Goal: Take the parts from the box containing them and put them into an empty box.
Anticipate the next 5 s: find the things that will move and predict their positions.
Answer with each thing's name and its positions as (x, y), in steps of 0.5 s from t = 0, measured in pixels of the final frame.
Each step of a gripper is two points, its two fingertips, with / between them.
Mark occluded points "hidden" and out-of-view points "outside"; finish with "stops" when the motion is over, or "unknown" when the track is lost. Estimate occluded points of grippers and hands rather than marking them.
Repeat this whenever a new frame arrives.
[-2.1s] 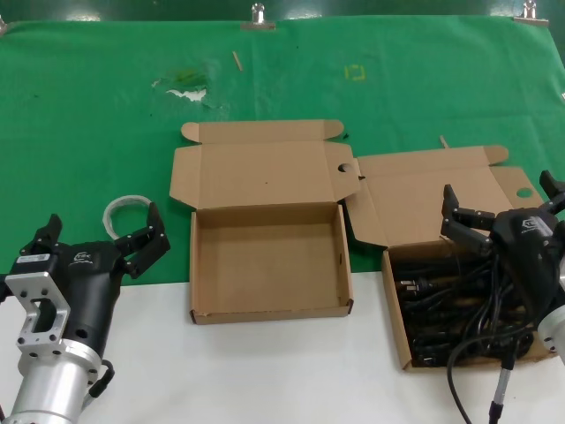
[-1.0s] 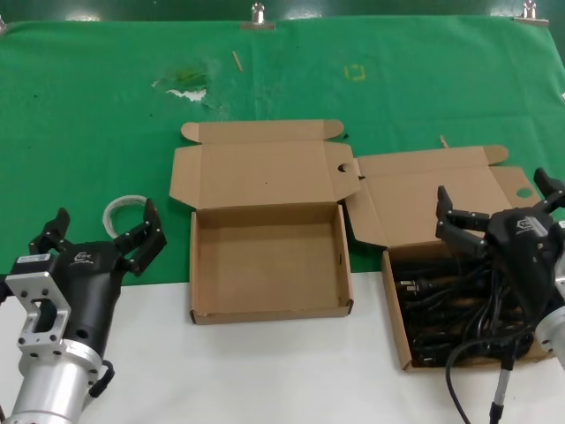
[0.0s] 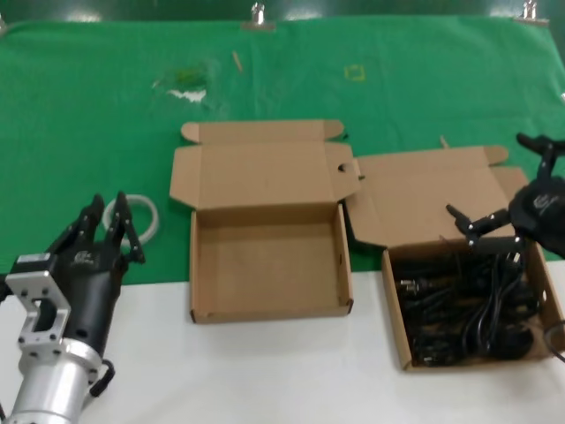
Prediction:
bundled black power cord: (493, 299) (493, 299) (493, 299) (493, 299) (493, 299) (493, 299) (493, 299) (491, 299) (486, 299) (480, 292) (447, 275)
robot's right gripper: (450, 209)/(514, 139) (497, 282)/(490, 188) (545, 323)/(502, 239) outside/(511, 271) (553, 338)/(492, 273) (531, 346)/(472, 282) (519, 340)/(466, 281) (507, 330)/(469, 288) (493, 315)/(473, 292) (484, 302)/(477, 294) (449, 272)/(445, 263)

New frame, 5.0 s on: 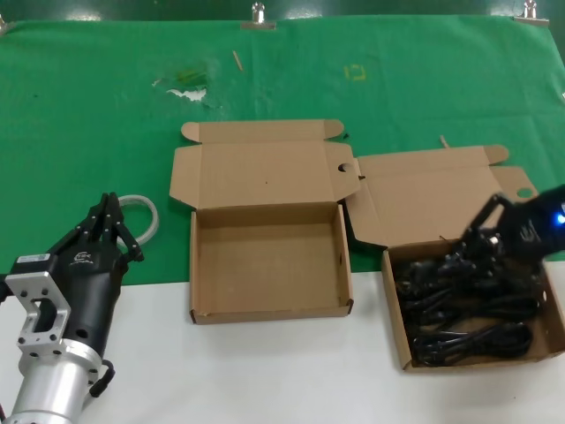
bundled black power cord: (447, 275) (367, 258) (311, 254) (292, 272) (274, 270) (274, 267) (281, 264) stops
robot's left gripper: (106, 196)/(113, 195) (106, 196)/(113, 195) (106, 196)/(113, 195) (106, 196)/(113, 195) (106, 196)/(113, 195) (106, 196)/(113, 195) (106, 196)/(113, 195) (106, 196)/(113, 195) (106, 196)/(113, 195) (104, 196)/(114, 195) (94, 199)/(124, 195)
robot's right gripper: (449, 272)/(445, 263) (371, 247)/(368, 236) (285, 264)/(281, 254) (274, 285)/(271, 276) (268, 275)/(266, 266) (265, 269)/(264, 260) (276, 265)/(274, 256) (273, 264)/(271, 250) (277, 275)/(271, 238) (282, 285)/(273, 226) (287, 291)/(275, 217)

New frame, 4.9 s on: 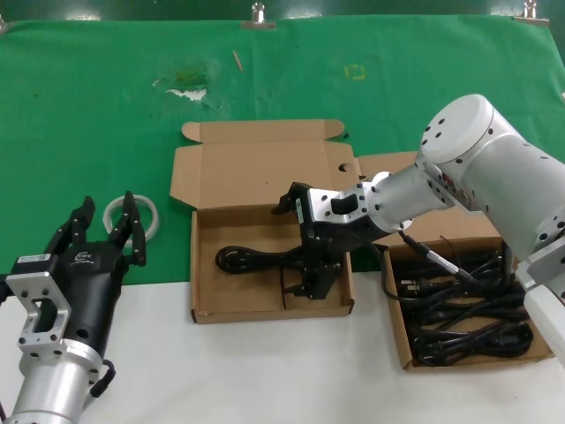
robot's left gripper: (98, 198)/(120, 195) (78, 204)/(137, 198) (66, 210)/(147, 201) (58, 215)/(153, 204) stops
robot's right gripper: (286, 290)/(275, 218) (268, 287)/(267, 209) (252, 266)/(275, 192) (271, 239)/(319, 178) (325, 216)/(392, 172) (403, 199)/(487, 177) (437, 194)/(527, 180) stops

